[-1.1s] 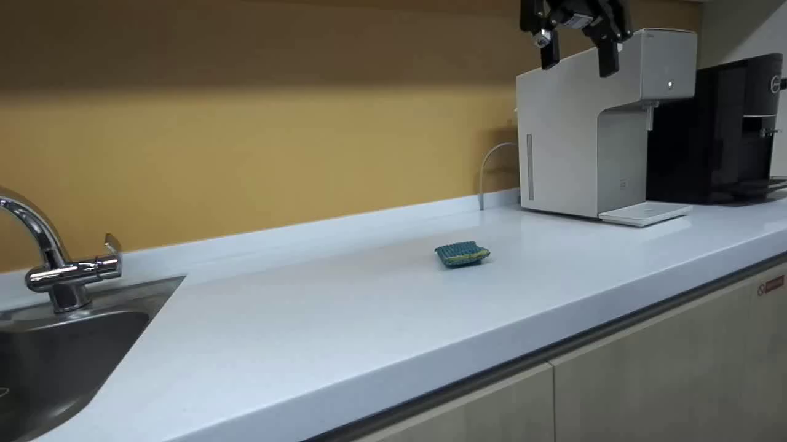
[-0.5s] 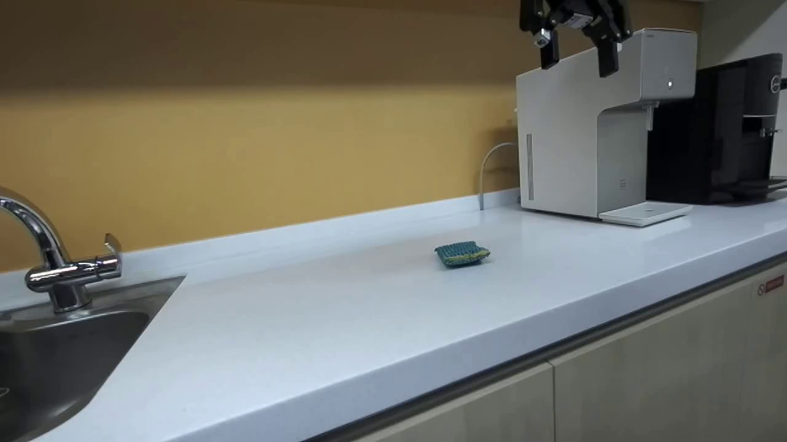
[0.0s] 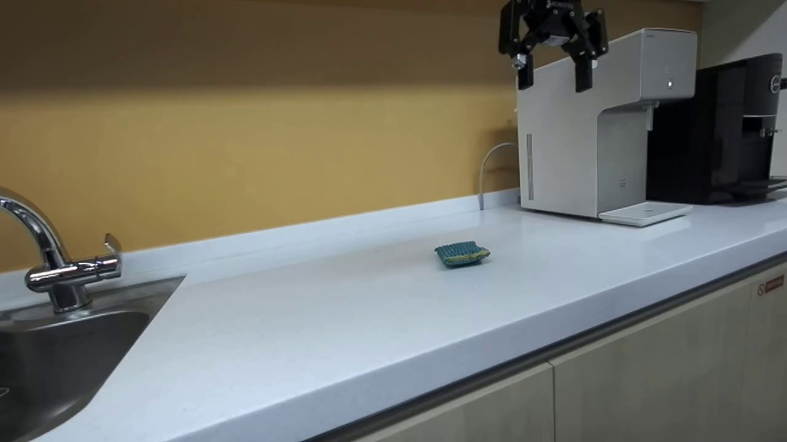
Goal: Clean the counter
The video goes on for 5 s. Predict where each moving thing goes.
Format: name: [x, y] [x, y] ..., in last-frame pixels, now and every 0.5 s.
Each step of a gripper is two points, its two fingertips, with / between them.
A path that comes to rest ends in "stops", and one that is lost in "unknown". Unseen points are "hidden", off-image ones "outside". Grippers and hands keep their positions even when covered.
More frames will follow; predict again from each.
green and yellow sponge: [461, 254] [461, 254] [461, 254] [461, 254] [461, 254] [461, 254] [461, 254] [465, 255] [494, 252] [516, 267] [492, 281]
black robot gripper: [526, 87]/[583, 91] [474, 148]/[530, 141] [469, 165]/[524, 156] [449, 207]/[502, 198] [434, 223]/[482, 217] [438, 236]/[484, 230] [452, 249]/[476, 247] [463, 250]/[469, 250] [491, 249]/[497, 249] [512, 264]/[520, 264] [488, 276]/[496, 276]

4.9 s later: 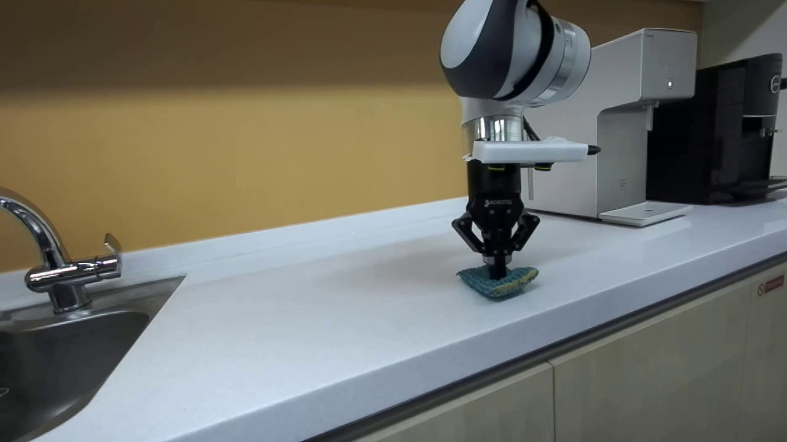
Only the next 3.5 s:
green and yellow sponge: [498, 282] [451, 272] [449, 249] [498, 242] [516, 258] [483, 272] [472, 262] [477, 252]
black robot gripper: [494, 277]/[502, 277] [449, 268]/[457, 268] [448, 244]/[454, 244] [495, 237]/[502, 237] [513, 254]/[520, 254] [480, 270]/[488, 270] [470, 260]/[477, 260] [476, 248]/[482, 248]

